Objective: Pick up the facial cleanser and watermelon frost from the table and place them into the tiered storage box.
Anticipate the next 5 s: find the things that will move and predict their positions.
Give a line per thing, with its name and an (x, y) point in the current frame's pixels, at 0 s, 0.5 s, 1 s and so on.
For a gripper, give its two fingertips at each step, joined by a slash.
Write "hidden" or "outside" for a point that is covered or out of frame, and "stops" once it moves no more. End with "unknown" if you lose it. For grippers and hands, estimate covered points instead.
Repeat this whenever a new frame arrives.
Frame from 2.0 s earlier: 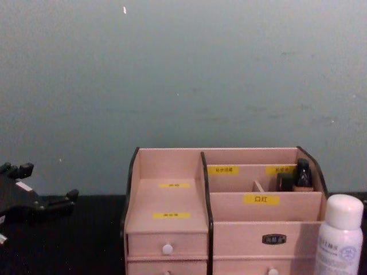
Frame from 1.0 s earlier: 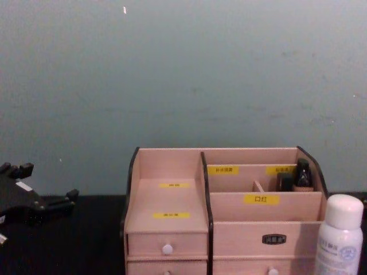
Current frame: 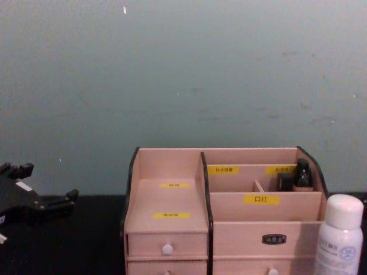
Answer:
white spray bottle: (338, 264) (338, 264) (338, 264) (338, 264) (338, 264) (338, 264) (338, 264) (338, 263) (338, 262) (333, 244) (320, 168)
right gripper: outside outside outside outside (326, 262)/(351, 236) (314, 260)/(340, 233) (311, 261)/(336, 234) (315, 257)/(336, 235) (317, 255)/(332, 239) (313, 238)/(328, 223) (300, 166)/(316, 155)

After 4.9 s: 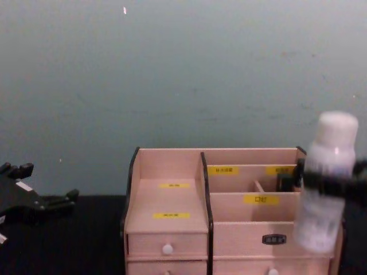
white spray bottle: (326, 182) (299, 113) (266, 120) (257, 130) (250, 134) (244, 140) (243, 153) (244, 168) (243, 174) stops
right gripper: (305, 180)/(321, 168) (279, 111)/(295, 103) (249, 116)/(263, 110) (240, 126)/(254, 120) (234, 131)/(247, 124) (228, 137)/(241, 130) (228, 151)/(240, 143) (228, 167)/(241, 158) (227, 174)/(242, 163) (224, 175)/(243, 161) (231, 182)/(253, 163)

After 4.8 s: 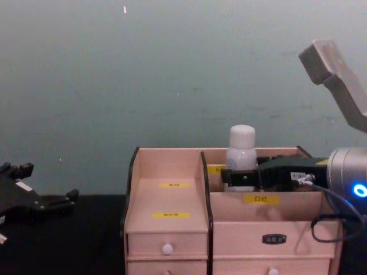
right gripper: (223, 176)/(244, 159) (244, 191)/(267, 168) (265, 206)/(290, 176) (309, 250)/(336, 231) outside outside outside outside outside outside outside

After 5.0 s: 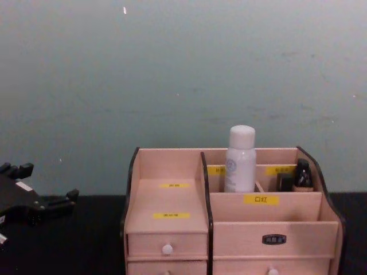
cream jar with blue lid: hidden hidden (257, 199) (210, 165) (183, 156) (179, 169) (176, 182) (175, 185) stops
right gripper: outside outside (246, 197)/(271, 170) (197, 160)/(218, 142) (171, 151)/(190, 137) (167, 164)/(185, 149) (163, 176)/(181, 161) (161, 177)/(186, 159) (160, 178)/(190, 157) (189, 151)/(223, 131) (236, 106)/(277, 88)

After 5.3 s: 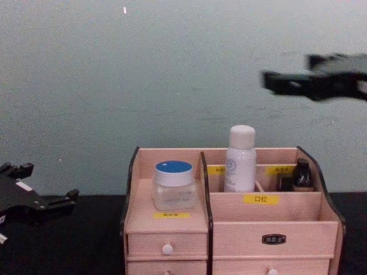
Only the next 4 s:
right gripper: (265, 80)/(309, 62) (296, 125)/(328, 107) (326, 171)/(348, 152) (357, 217)/(366, 198) stops

